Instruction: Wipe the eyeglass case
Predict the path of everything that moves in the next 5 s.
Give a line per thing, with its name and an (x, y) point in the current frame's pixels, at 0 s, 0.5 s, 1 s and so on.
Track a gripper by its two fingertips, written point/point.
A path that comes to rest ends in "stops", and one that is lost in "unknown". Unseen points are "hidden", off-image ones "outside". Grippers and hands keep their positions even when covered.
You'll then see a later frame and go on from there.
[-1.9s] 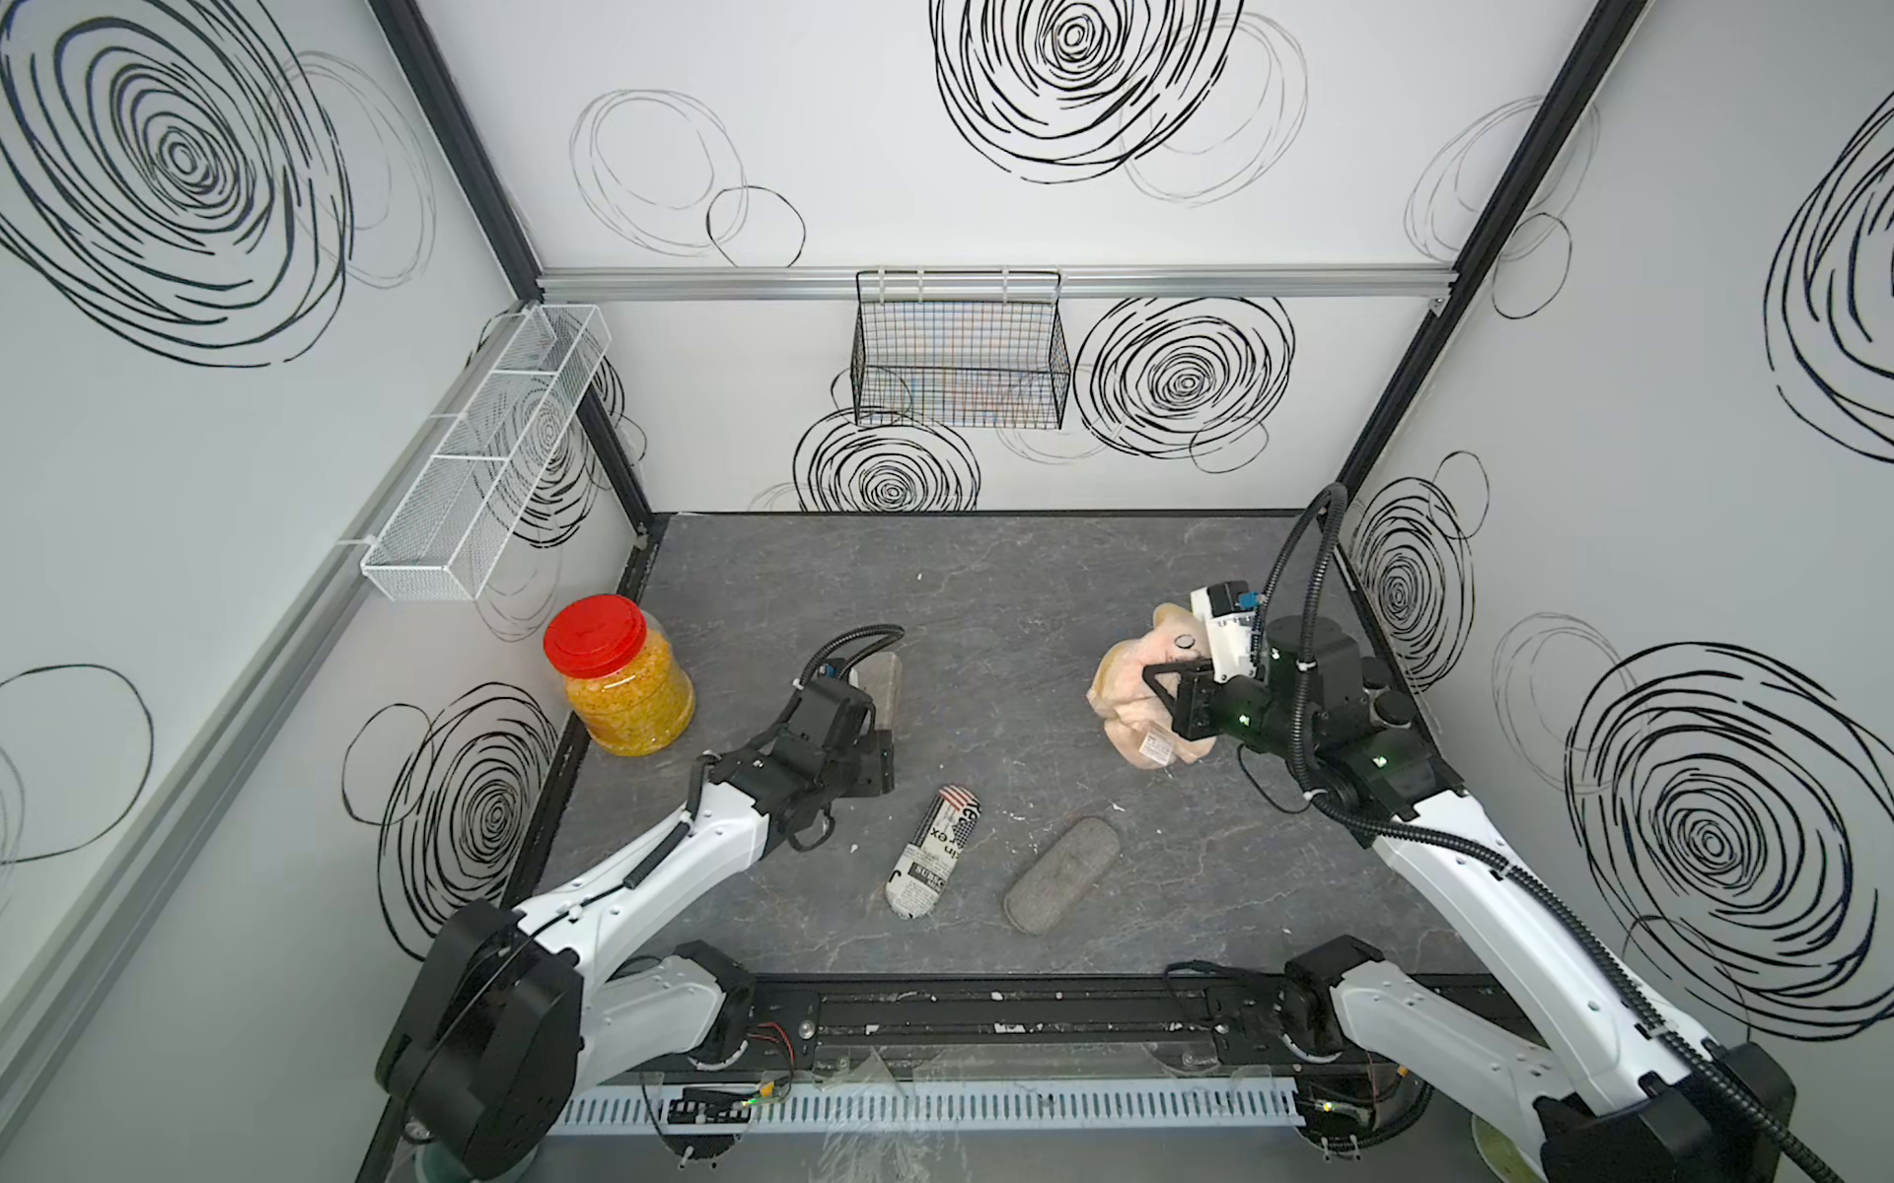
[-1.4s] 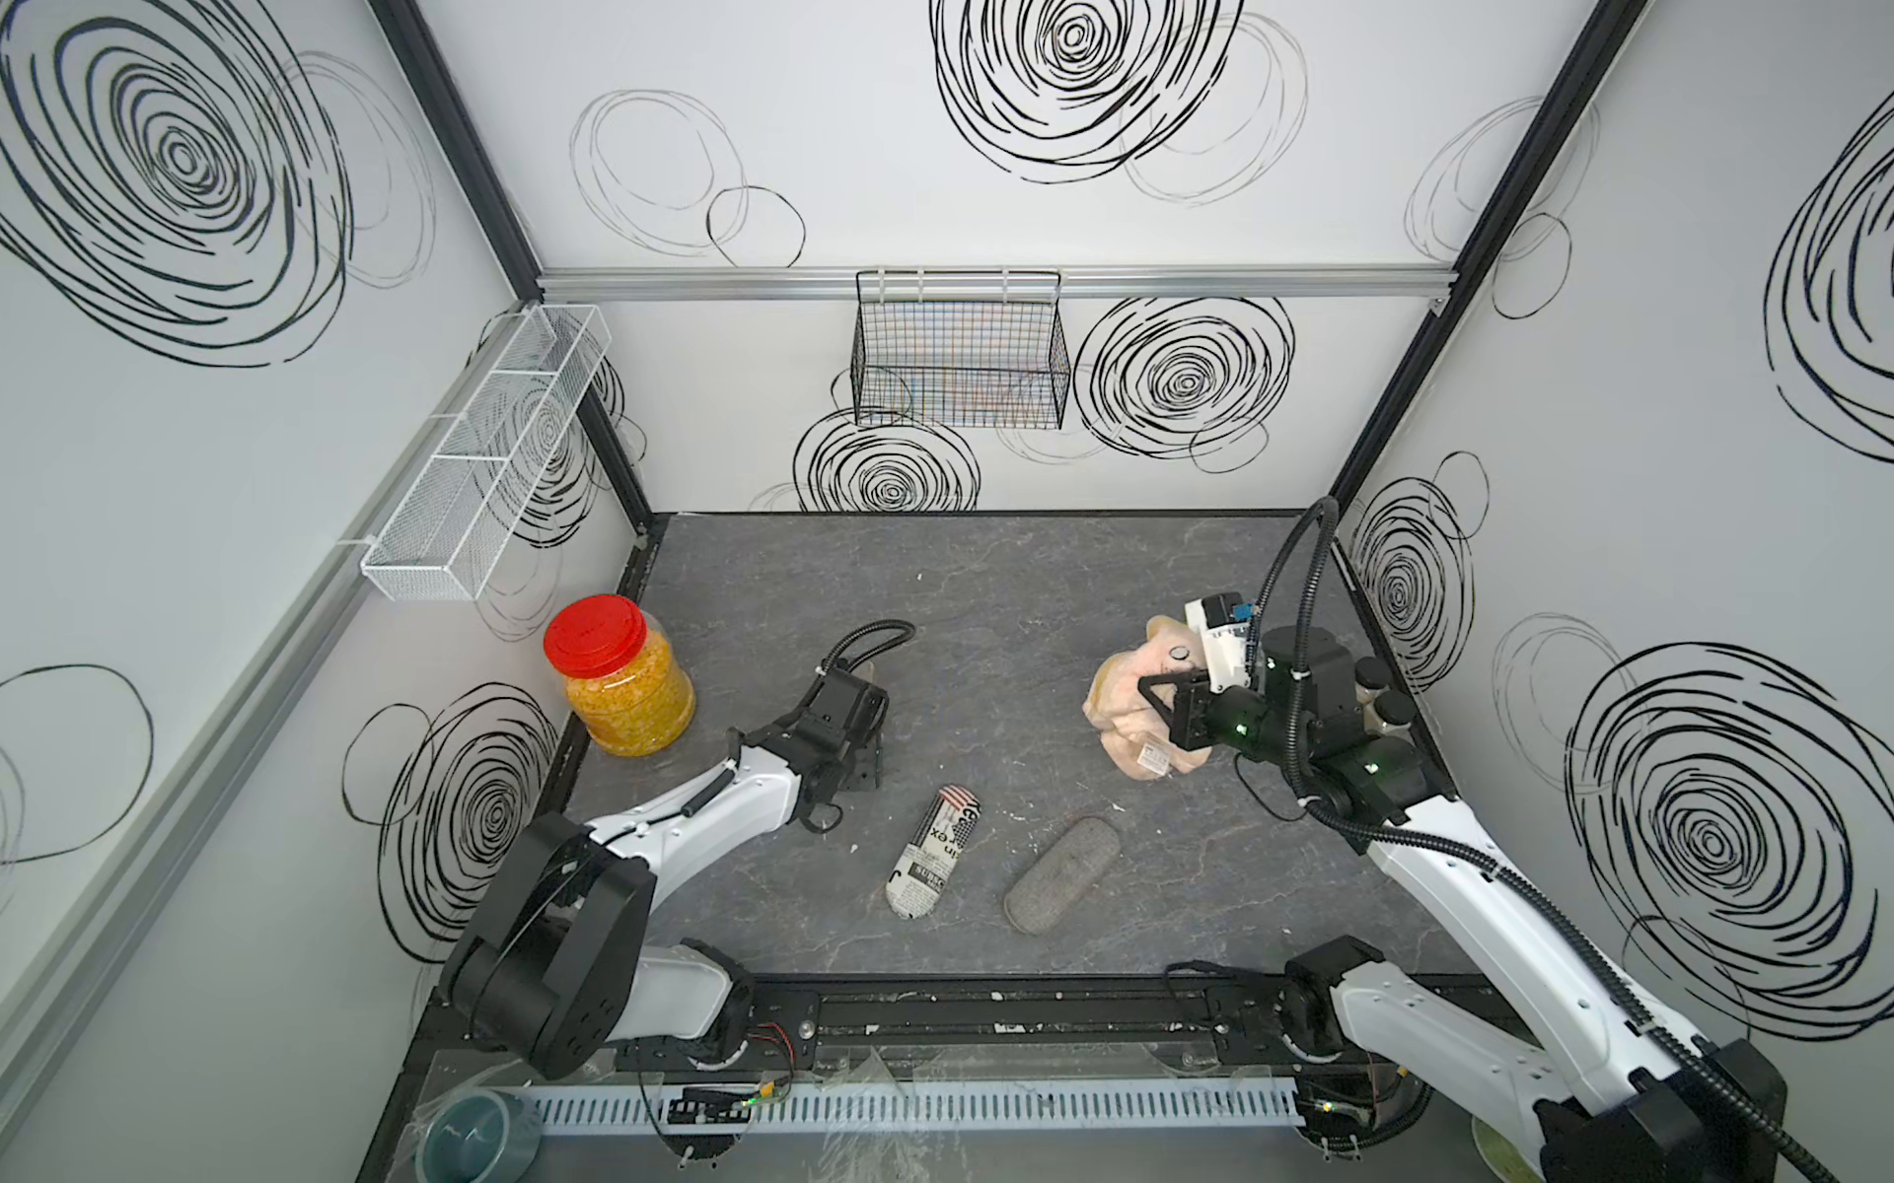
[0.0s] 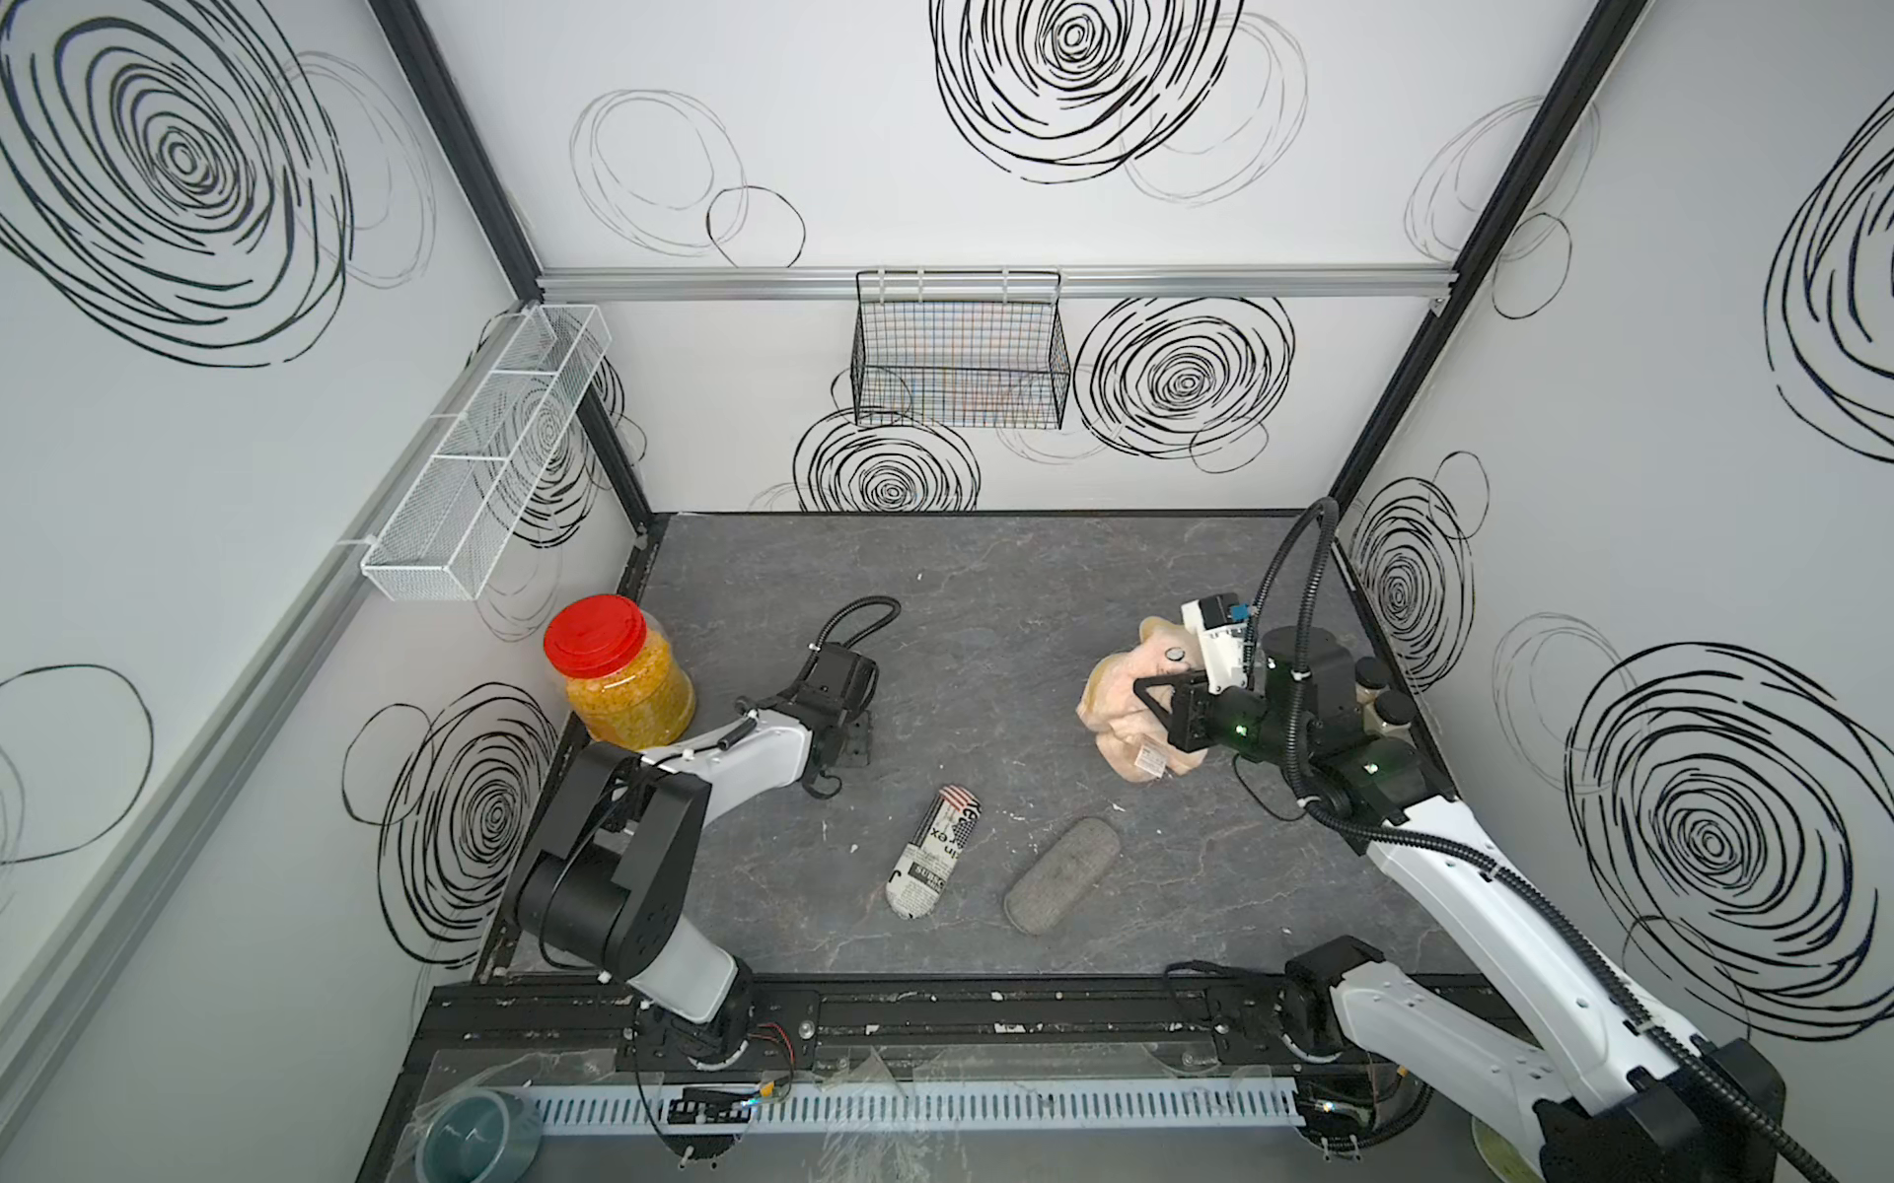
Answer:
newspaper-print eyeglass case: (932, 852) (932, 852) (932, 852) (932, 852) (932, 852) hidden hidden (985, 816) (991, 811) stops
peach and yellow cloth: (1142, 701) (1142, 701) (1139, 704) (1120, 725) (1117, 729) (1119, 736) (1119, 742) (1095, 740) (1066, 743) (1033, 750) (1030, 753)
robot's left gripper: (805, 738)/(855, 739) (817, 712)/(865, 712) (814, 694)/(880, 695) (842, 698)/(911, 710) (889, 821)/(954, 854) (886, 871)/(942, 905) (898, 869)/(947, 897) (926, 858)/(967, 884) (994, 819)/(1033, 845) (989, 800)/(1024, 825) (981, 808)/(1016, 835)
robot's right gripper: (1138, 685)/(1145, 684) (1137, 686)/(1144, 684) (1136, 687)/(1143, 686) (1109, 715)/(1116, 712) (1108, 717)/(1115, 715) (1111, 726)/(1118, 724) (1111, 730)/(1118, 728) (1100, 726)/(1107, 724) (1046, 722)/(1052, 720) (1006, 763)/(1013, 761) (1016, 728)/(1023, 726)

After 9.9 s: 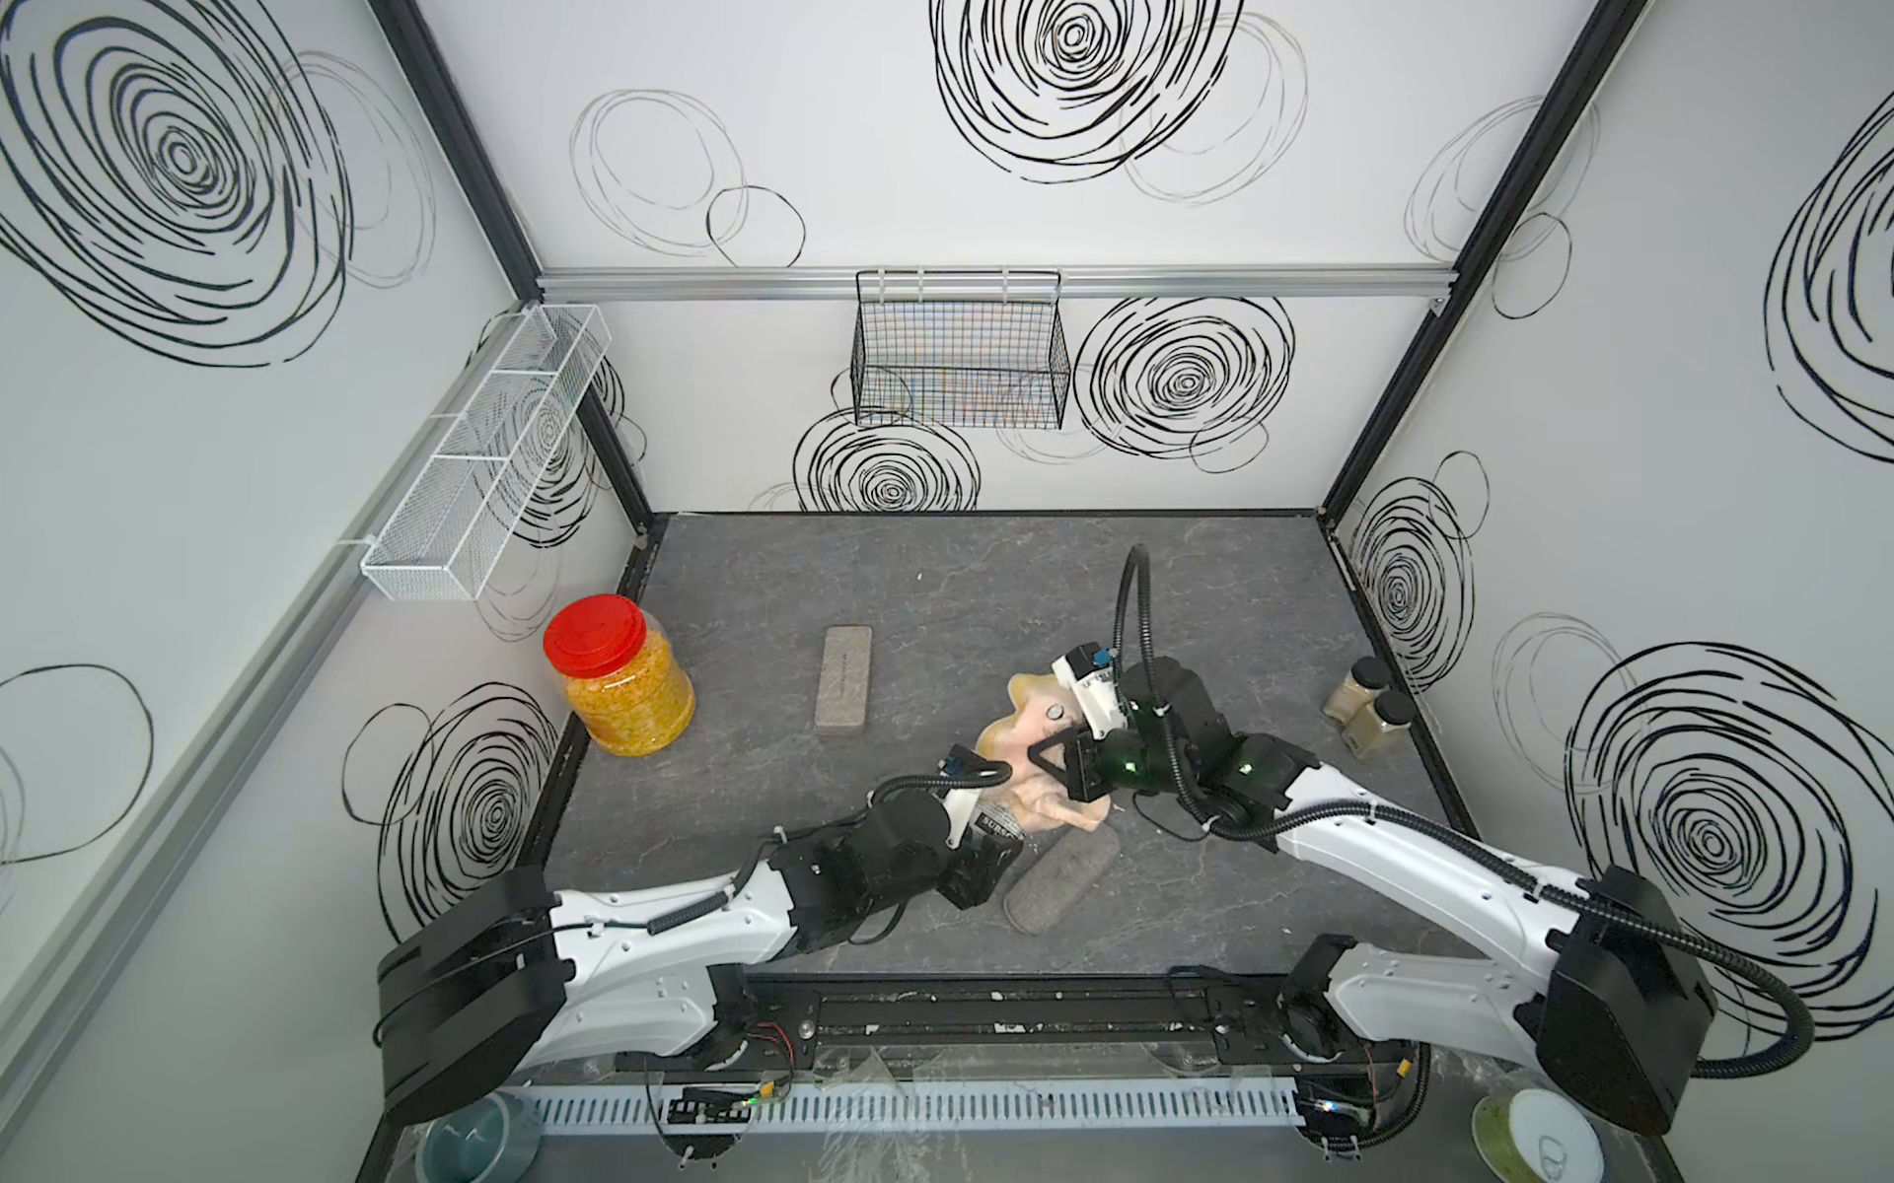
newspaper-print eyeglass case: (1006, 813) (1004, 807) (994, 793) (991, 793) (991, 790) (1003, 787) (1001, 776) stops
peach and yellow cloth: (1042, 754) (1034, 754) (1042, 733) (1036, 736) (1027, 742) (1042, 736) (1044, 722) stops
robot's left gripper: (982, 820)/(1019, 846) (986, 818)/(1022, 844) (980, 806)/(1017, 828) (974, 805)/(1011, 827) (978, 802)/(1015, 824) (989, 799)/(1026, 823) (987, 788)/(1025, 811) stops
robot's right gripper: (1033, 751)/(1039, 749) (1054, 731)/(1060, 730) (1037, 722)/(1045, 720) (1035, 721)/(1042, 719) (1023, 736)/(1030, 733) (1037, 731)/(1044, 728) (1030, 723)/(1037, 720) (1034, 714)/(1042, 711) (1035, 710)/(1043, 707) (1036, 703)/(1044, 700) (1000, 728)/(1007, 724)

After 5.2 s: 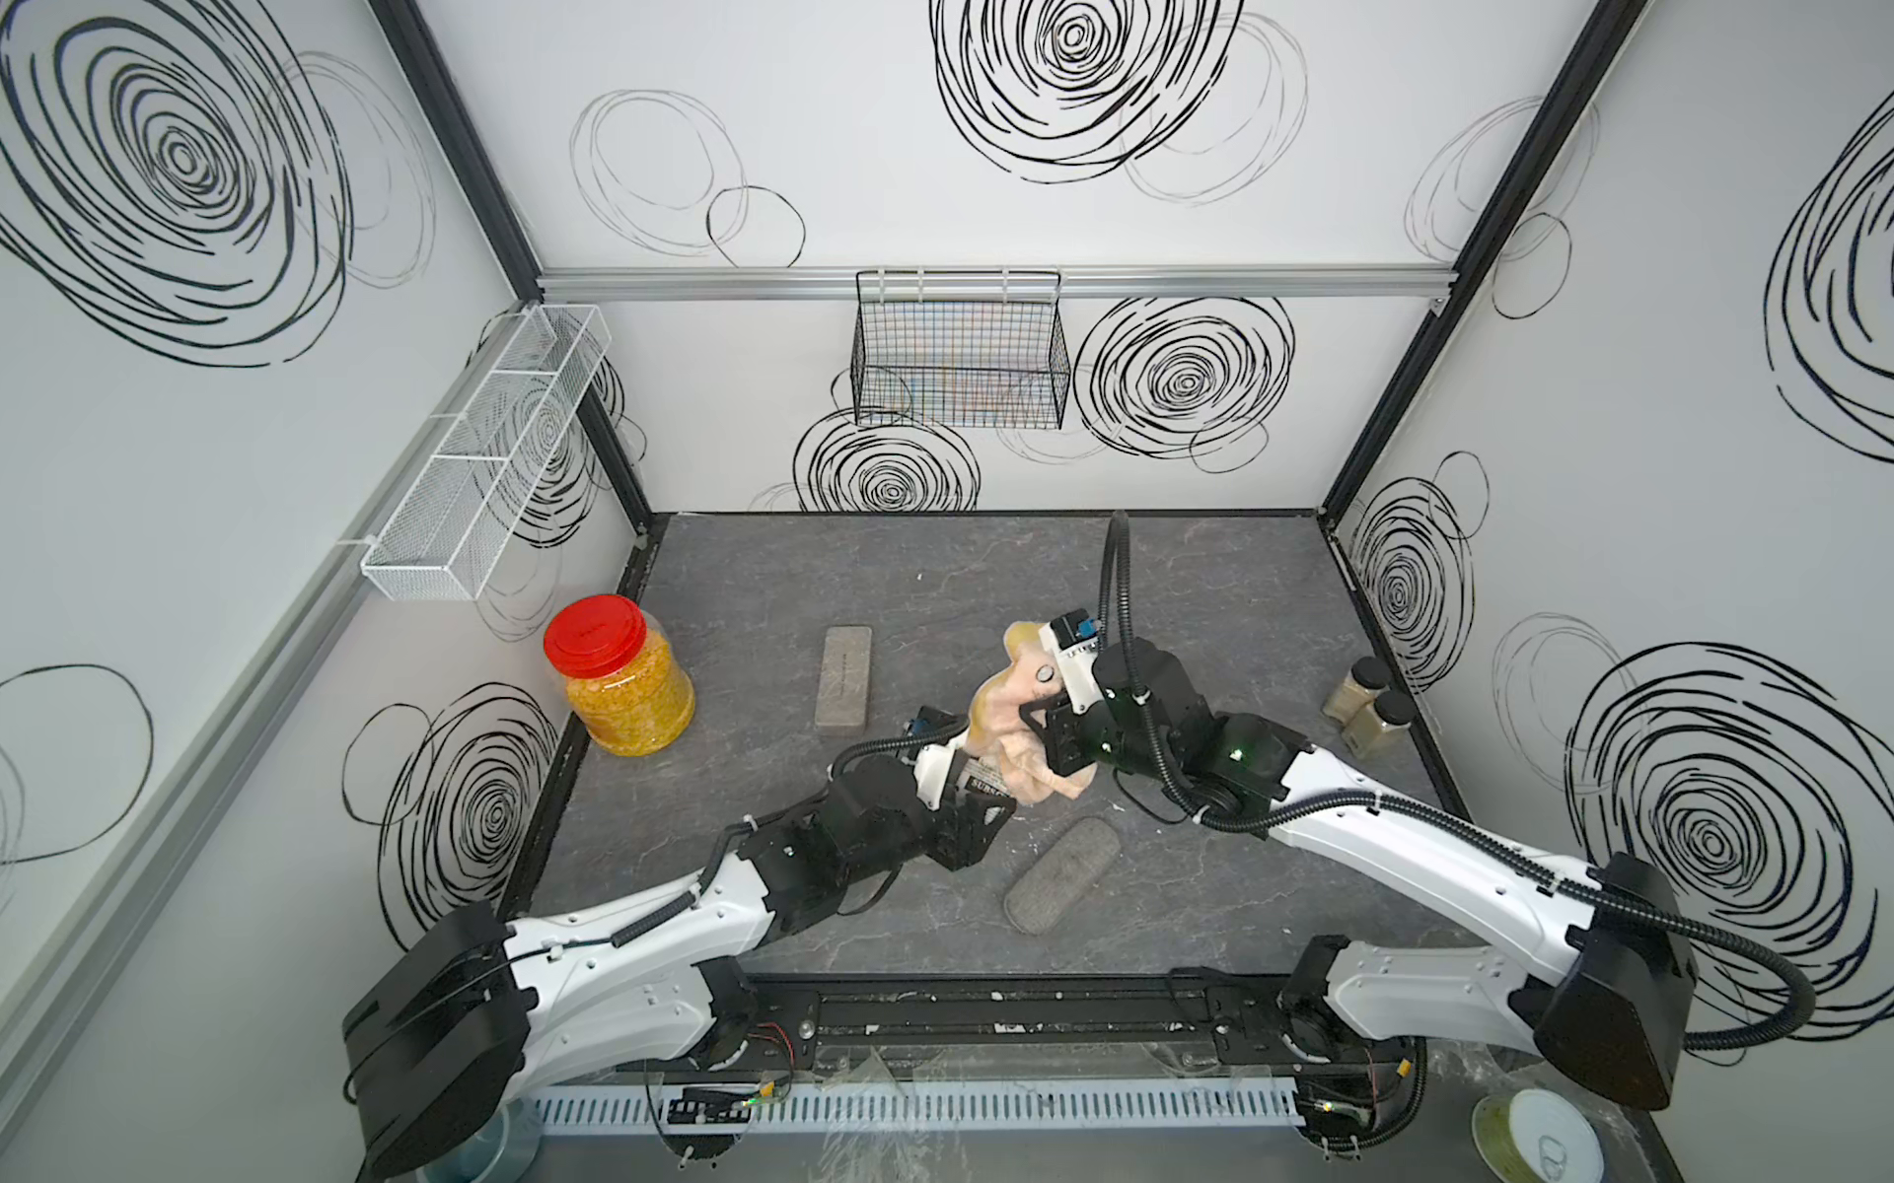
newspaper-print eyeglass case: (991, 769) (989, 737) (993, 739) (989, 737) (991, 734) (991, 733) (991, 733) (993, 728) (994, 722) (1006, 698) (1009, 698)
peach and yellow cloth: (1027, 716) (1077, 666) (1033, 712) (1011, 722) (1050, 690) (1053, 692) (1045, 704) (1055, 704) (1065, 704) (1045, 772) (1045, 757)
robot's left gripper: (976, 785)/(1013, 804) (973, 768)/(997, 776) (985, 776)/(1003, 781) (984, 775)/(1002, 779) (984, 774)/(1002, 777) (984, 771)/(1002, 775) (983, 776)/(1001, 780) (981, 778)/(999, 782) (989, 765)/(1002, 772) (1001, 745)/(1010, 748) (1005, 749)/(1011, 748)
robot's right gripper: (1027, 708)/(1034, 705) (1065, 673)/(1072, 670) (1000, 744)/(1006, 738) (1011, 718)/(1017, 713) (1037, 692)/(1044, 688) (1003, 744)/(1008, 738) (1027, 711)/(1033, 707) (1052, 686)/(1059, 683) (1045, 706)/(1050, 702) (1028, 761)/(1033, 755) (1030, 748)/(1036, 742)

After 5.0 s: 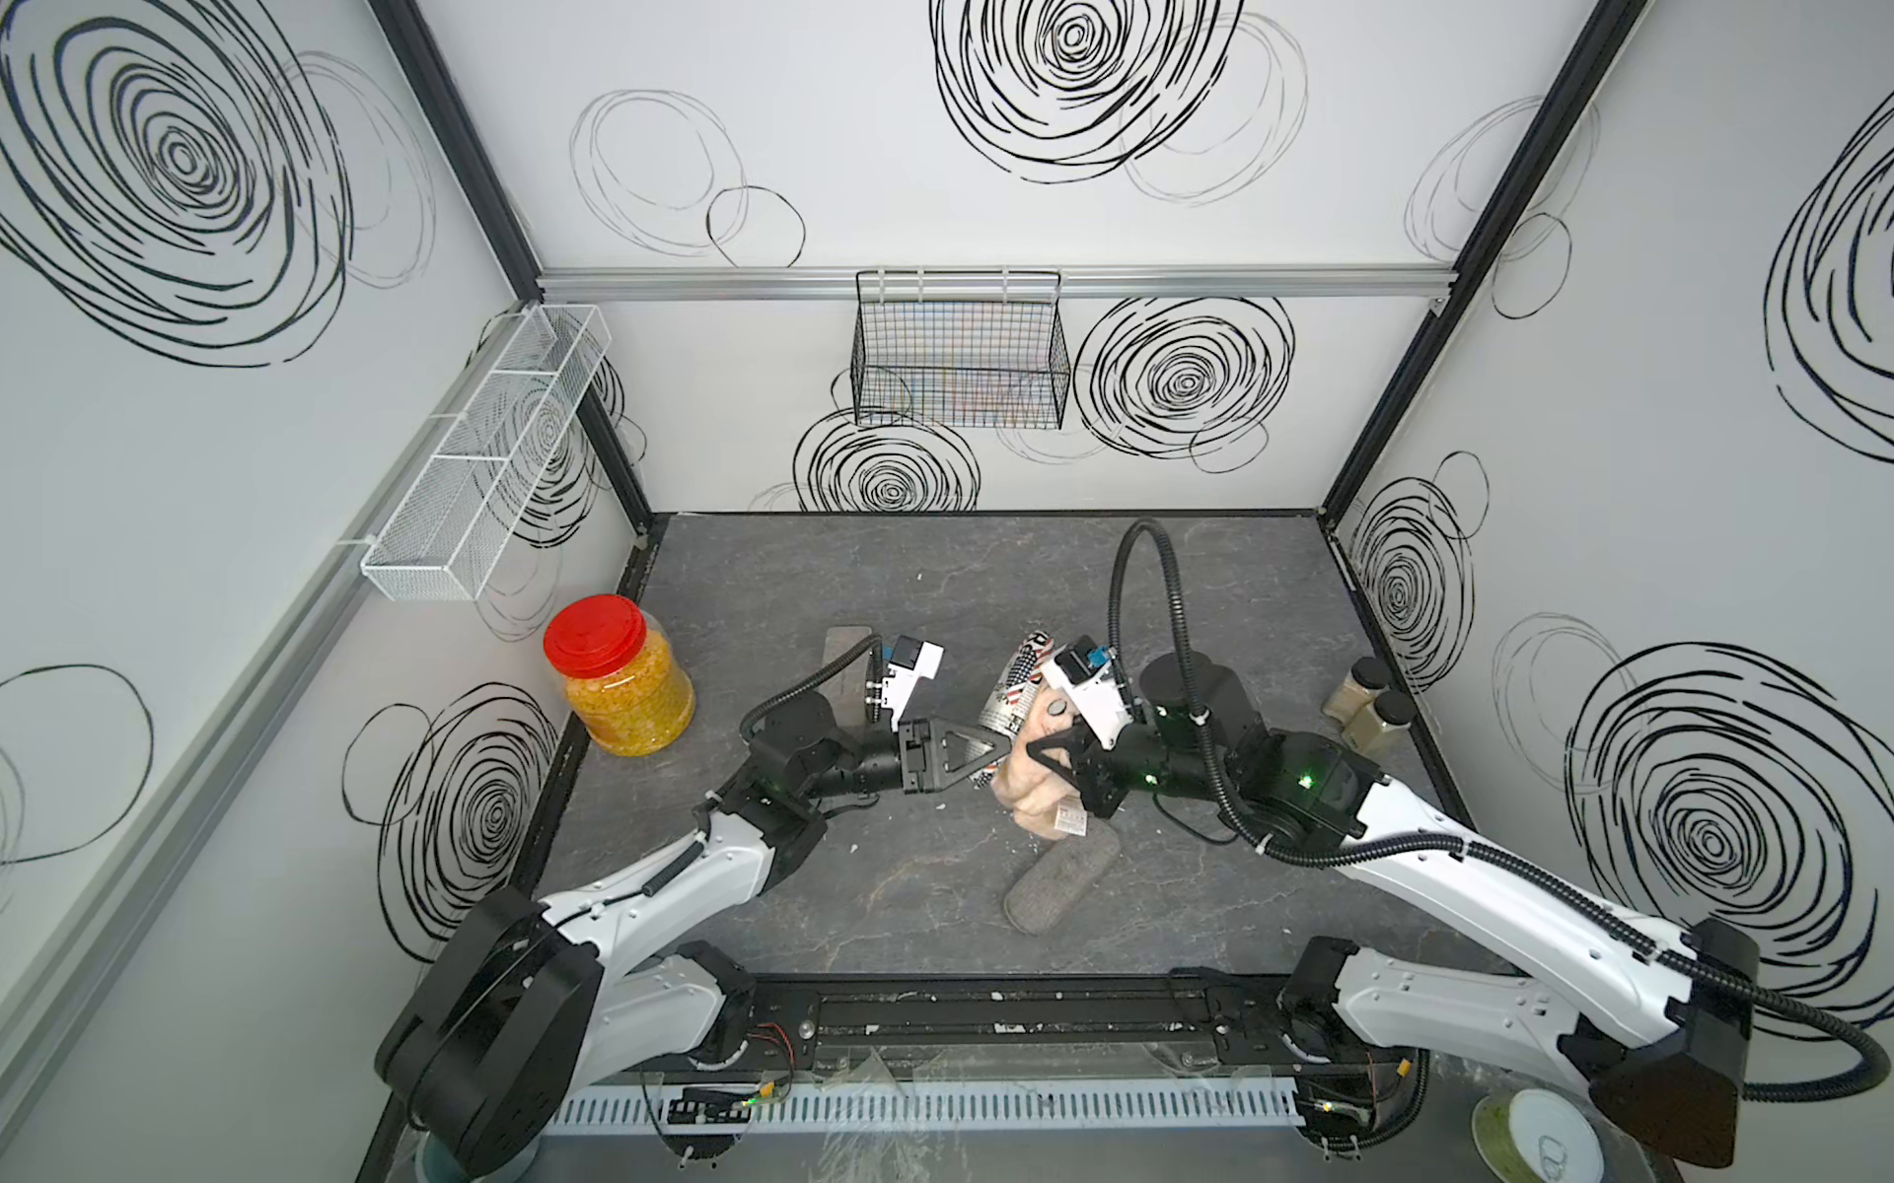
newspaper-print eyeglass case: (1009, 698) (1009, 713) (1009, 719) (1012, 733) (1029, 756) (1040, 769) stops
peach and yellow cloth: (1045, 757) (1077, 689) (1045, 778) (1080, 695) (1097, 686) stops
robot's left gripper: (1005, 749)/(1011, 748) (1003, 760)/(1010, 758) (1001, 769)/(1011, 767) (1003, 781)/(1013, 782) (1016, 808)/(1034, 824) (1026, 802)/(1041, 821) stops
robot's right gripper: (1030, 748)/(1036, 741) (1066, 691)/(1074, 686) (1026, 776)/(1031, 769) (1067, 699)/(1075, 693) (1134, 630)/(1141, 628) (1095, 675)/(1099, 675) (1099, 673)/(1101, 672) (1087, 675)/(1090, 675) (1100, 671)/(1102, 670) (1082, 684)/(1085, 684) (1095, 669)/(1097, 667)

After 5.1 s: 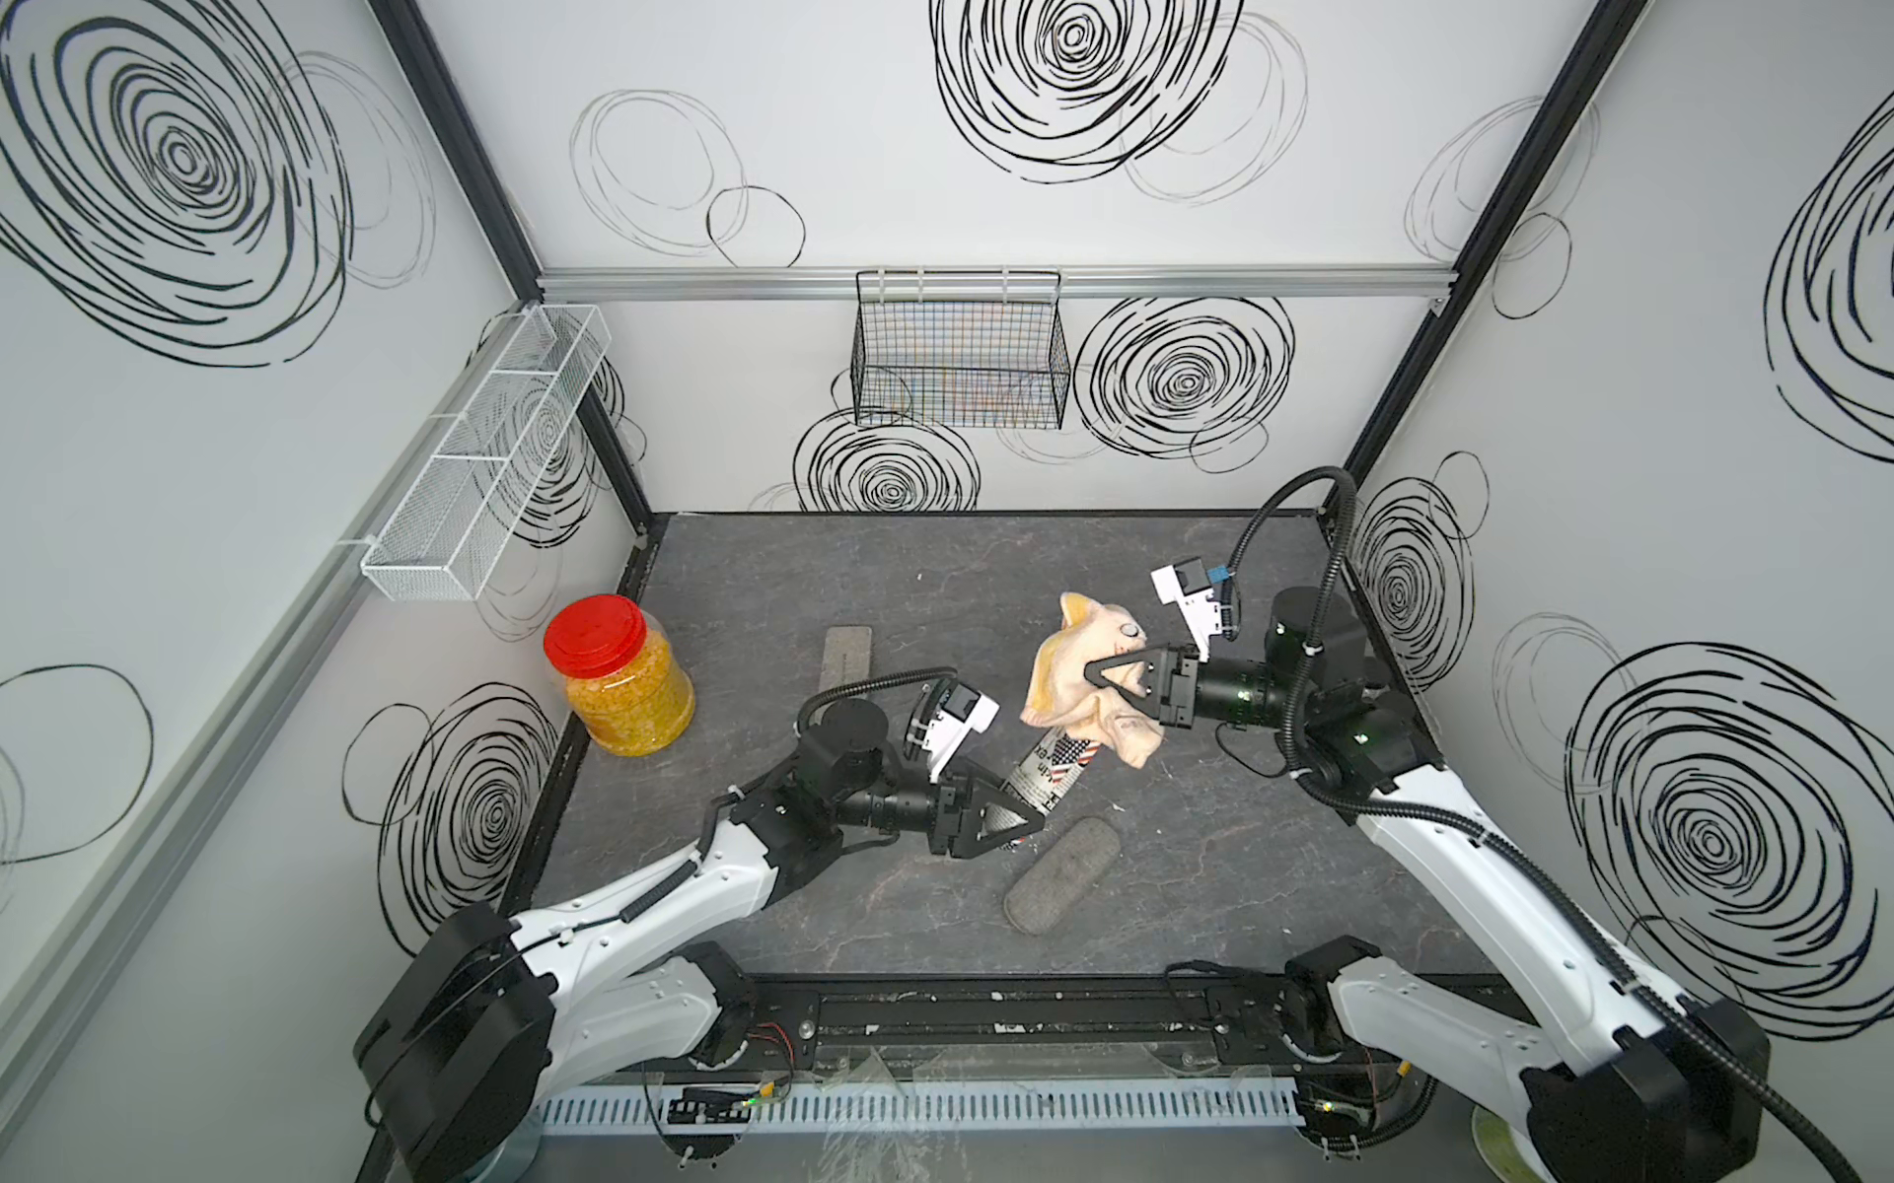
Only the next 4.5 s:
newspaper-print eyeglass case: (1051, 766) (1051, 772) (1051, 774) (1057, 785) stops
peach and yellow cloth: (1089, 680) (1095, 692) (1093, 689) (1115, 690) (1162, 676) (1113, 683) (1030, 725) (1021, 728) (1012, 731) (1003, 733)
robot's right gripper: (1086, 671)/(1088, 670) (1084, 680)/(1087, 680) (1091, 668)/(1093, 667) (1085, 693)/(1090, 693) (1164, 642)/(1170, 642) (1103, 669)/(1107, 667) (1018, 726)/(1021, 723) (1054, 709)/(1058, 707) (1010, 739)/(1014, 736) (988, 744)/(991, 742)

